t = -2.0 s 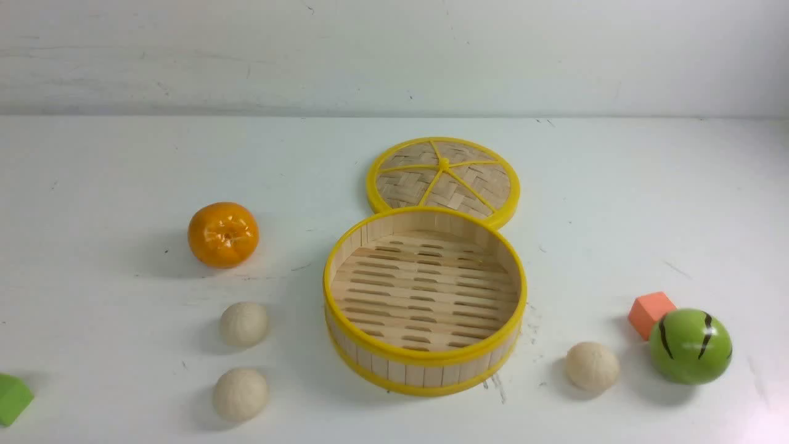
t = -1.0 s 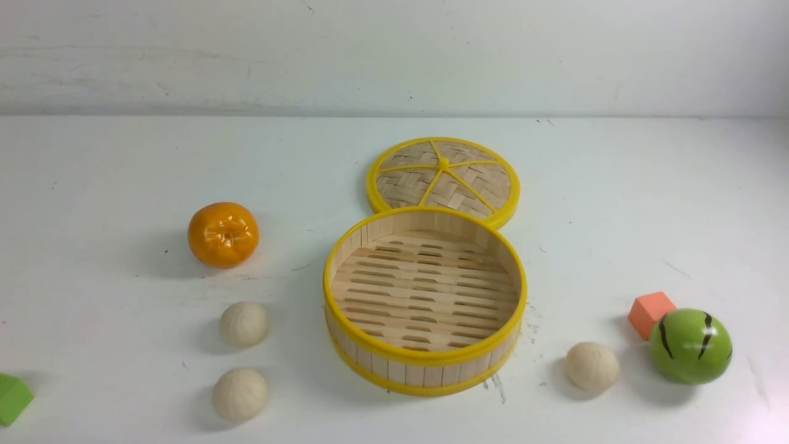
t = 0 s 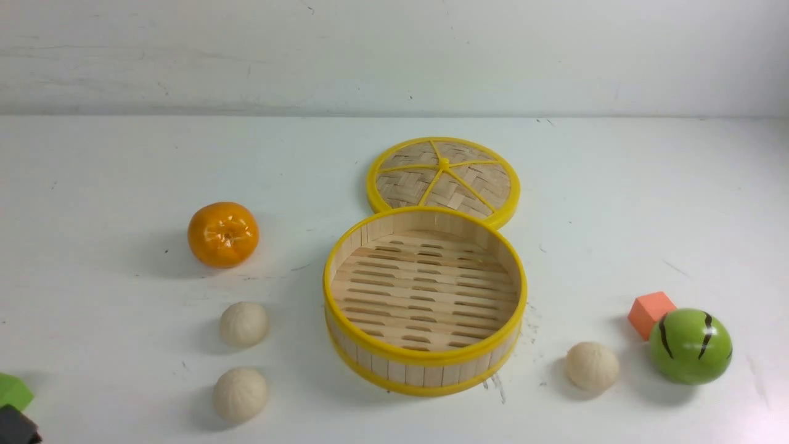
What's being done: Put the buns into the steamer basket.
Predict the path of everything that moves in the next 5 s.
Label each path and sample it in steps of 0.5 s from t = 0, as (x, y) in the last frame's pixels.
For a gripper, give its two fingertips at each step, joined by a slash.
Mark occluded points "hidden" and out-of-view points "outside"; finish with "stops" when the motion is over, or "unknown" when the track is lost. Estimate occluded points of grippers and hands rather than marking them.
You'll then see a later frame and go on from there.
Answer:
white bun: (244, 324) (244, 324) (244, 324) (244, 324) (323, 298) (401, 272) (413, 269) (409, 273) stops
white bun: (240, 393) (240, 393) (240, 393) (240, 393) (240, 393) (240, 393) (240, 393) (240, 393) (264, 372) (322, 317) (380, 263)
robot's left gripper: (22, 439)/(27, 431) outside (136, 282)/(184, 281) (205, 302)/(259, 303) (251, 270)/(252, 270) (421, 228)/(423, 229) (381, 255)/(432, 273) (324, 133)/(379, 152) (161, 328)/(219, 339) (223, 387)/(267, 394) (290, 263)/(291, 263)

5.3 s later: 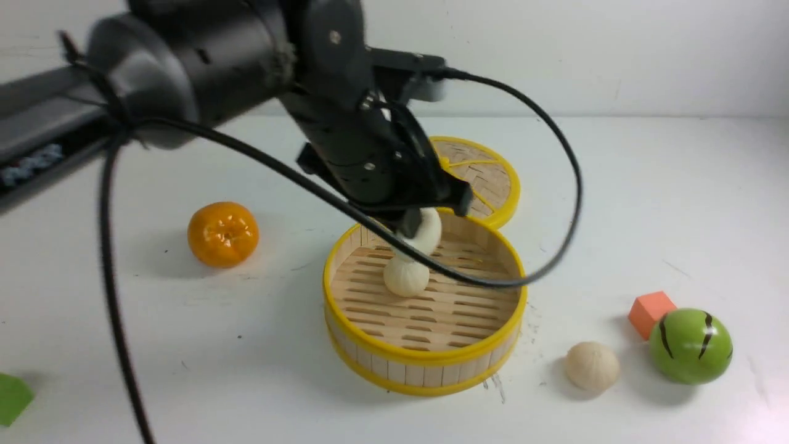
white bun: (415, 231) (419, 283) (422, 324) stops
white bun: (592, 366) (592, 366) (592, 366) (592, 366) (592, 366) (592, 366) (592, 366) (594, 360) (600, 343) (562, 283) (520, 281)
robot's left gripper: (407, 227)/(408, 228) (417, 315)/(439, 325) (410, 266)/(455, 286) (358, 122)/(386, 129) (181, 338)/(181, 338) outside outside outside outside stops
robot's right gripper: outside outside outside outside outside outside outside (638, 351)/(642, 348) (572, 375)/(610, 348) (547, 264)/(550, 262) (459, 284)/(478, 270)

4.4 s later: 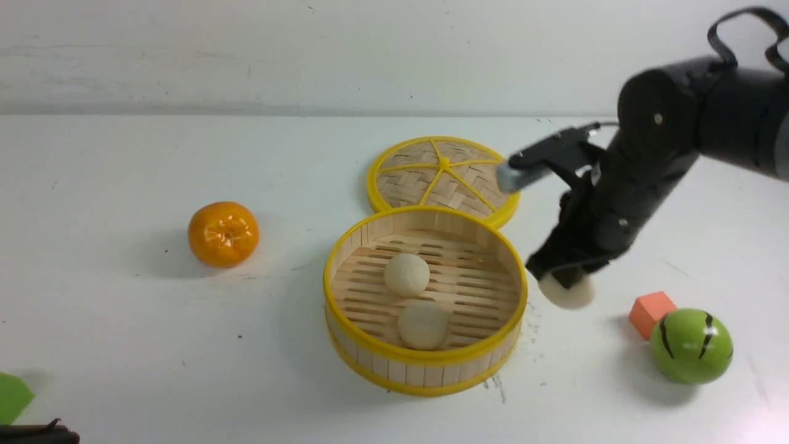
white bun: (567, 284) (525, 282) (484, 279) (470, 279) stops
robot's left gripper: outside outside outside outside outside outside outside outside outside outside (64, 427)/(77, 435)
robot's right gripper: (561, 278)/(563, 276) (465, 271)/(477, 263) (470, 242)/(511, 215) (641, 183)/(642, 183) (764, 264)/(764, 264) (750, 270)/(751, 270) outside outside outside stops

